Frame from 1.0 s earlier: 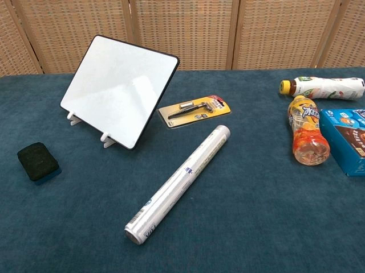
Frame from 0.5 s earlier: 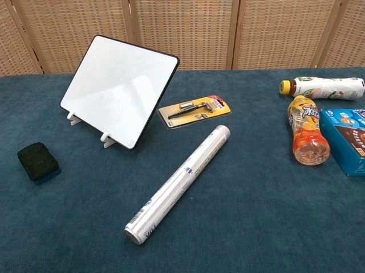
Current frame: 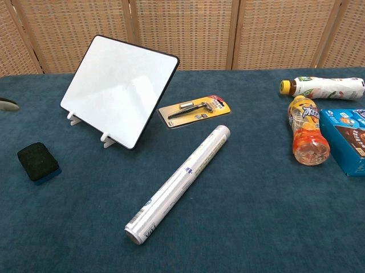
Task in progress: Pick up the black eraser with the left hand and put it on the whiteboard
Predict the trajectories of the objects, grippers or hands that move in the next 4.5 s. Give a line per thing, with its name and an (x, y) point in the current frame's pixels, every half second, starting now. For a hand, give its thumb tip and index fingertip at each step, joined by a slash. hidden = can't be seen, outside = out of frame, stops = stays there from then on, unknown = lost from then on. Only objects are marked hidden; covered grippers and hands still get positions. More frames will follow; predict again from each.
black eraser with blue base: (39, 164) (39, 164) (39, 164) (40, 154) (54, 94) (87, 69) (102, 73) (104, 76) (106, 81) (105, 80)
left five-fingered robot hand: (0, 159)/(19, 108) (20, 184)/(56, 146) (31, 182)/(60, 152) (32, 169)/(55, 148) (51, 111)/(64, 83) (90, 84)/(95, 56) (106, 87)/(110, 61) (108, 90)/(112, 65) (111, 94)/(116, 64) (112, 92)/(117, 42)

